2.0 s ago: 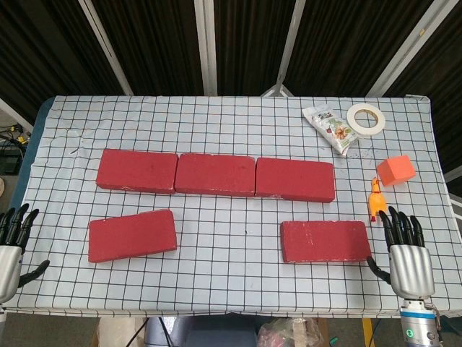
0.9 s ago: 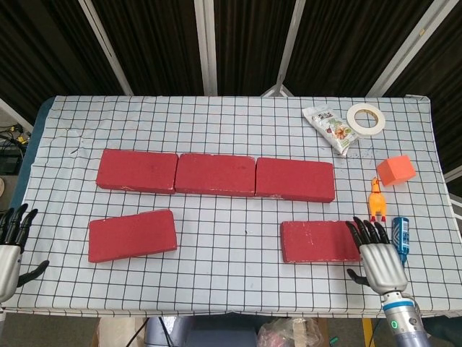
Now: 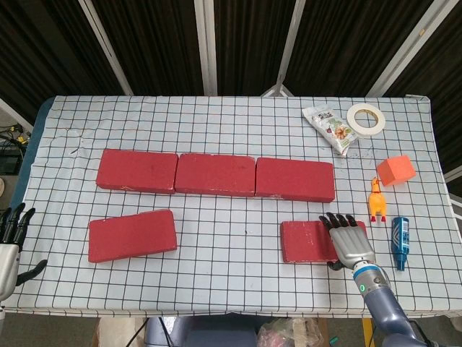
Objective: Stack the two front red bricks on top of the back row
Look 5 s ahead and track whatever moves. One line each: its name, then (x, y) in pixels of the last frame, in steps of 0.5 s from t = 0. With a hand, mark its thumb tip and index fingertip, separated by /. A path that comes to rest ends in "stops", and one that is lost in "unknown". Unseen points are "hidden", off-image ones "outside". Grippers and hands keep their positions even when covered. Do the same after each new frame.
red brick: (326, 241) (326, 241) (325, 239) (325, 230) (321, 206) (295, 178) (266, 162) (262, 165) (262, 168) (265, 170) (266, 171)
left robot hand: (46, 261)/(34, 209) (48, 261)/(36, 210) (48, 261)/(38, 210) (48, 261)/(37, 209) (47, 259)/(36, 207) (44, 256)/(32, 205) (38, 253)/(23, 203) stops
right robot hand: (328, 263)/(320, 217) (327, 263)/(319, 218) (326, 261)/(317, 216) (325, 252)/(317, 206) (321, 229)/(312, 182) (294, 202)/(287, 153) (266, 181)/(260, 137) (262, 183)/(256, 141) (261, 186)/(255, 144) (265, 188)/(259, 146) (266, 189)/(260, 148)

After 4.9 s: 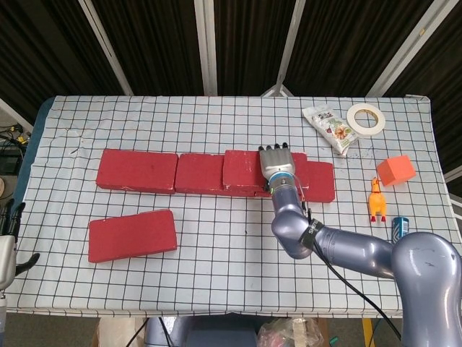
left robot hand: (39, 254)/(24, 203) (38, 254)/(23, 203) (38, 254)/(24, 203) (37, 254)/(23, 203) (36, 254)/(21, 203) (37, 254)/(21, 203) (43, 256)/(30, 205) (57, 262)/(50, 210) (69, 267)/(69, 212) (80, 265)/(87, 210) (103, 264)/(115, 213)
right robot hand: (266, 189)/(260, 147) (266, 190)/(260, 149) (265, 191)/(260, 149) (263, 191)/(258, 150) (263, 192)/(257, 149) (263, 194)/(255, 150) (284, 199)/(277, 150) (338, 219)/(339, 166) (359, 254)/(366, 202) (370, 270)/(381, 220) (374, 270)/(386, 220)

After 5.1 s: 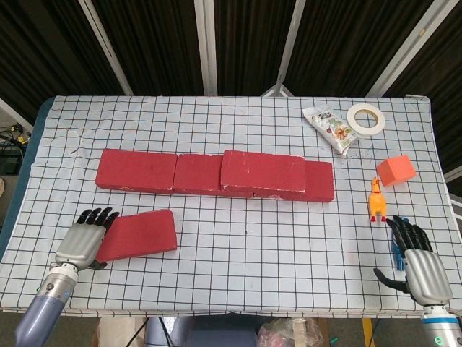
red brick: (133, 236) (133, 236) (133, 236) (132, 234) (131, 231) (135, 227) (138, 202) (143, 173) (151, 162) (155, 157) (162, 160)
left robot hand: (106, 265)/(118, 213) (118, 261)/(127, 212) (121, 258)/(130, 210) (121, 257)/(129, 208) (122, 252)/(128, 205) (126, 249)/(131, 205) (123, 224)/(136, 178) (129, 194)/(142, 148) (136, 180)/(149, 137) (140, 174)/(154, 134) (148, 176)/(162, 136)
right robot hand: (375, 270)/(387, 220) (376, 268)/(389, 218) (377, 267)/(390, 218) (377, 267)/(390, 218) (378, 267)/(391, 218) (378, 266)/(393, 218) (380, 265)/(395, 217) (384, 263)/(400, 215) (385, 260)/(403, 213) (387, 259)/(405, 214) (388, 258)/(408, 213)

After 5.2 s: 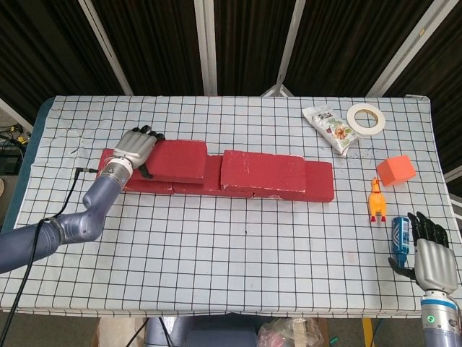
red brick: (165, 160) (171, 163) (177, 166) (178, 166) (179, 166) stops
left robot hand: (152, 176)/(165, 137) (158, 179)/(171, 140) (164, 181)/(177, 143) (166, 181)/(178, 143) (167, 181)/(180, 143) stops

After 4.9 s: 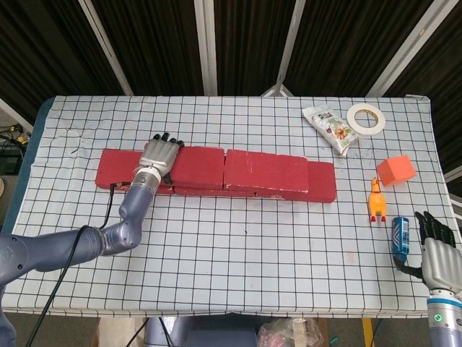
left robot hand: (171, 183)/(183, 144) (172, 183)/(183, 143) (173, 183)/(184, 143) (156, 182)/(167, 140) (128, 186)/(137, 146) (120, 194)/(128, 156) (126, 197)/(134, 159) (129, 198)/(138, 160) (130, 198)/(140, 161) (131, 200)/(142, 162) (132, 202)/(141, 164)

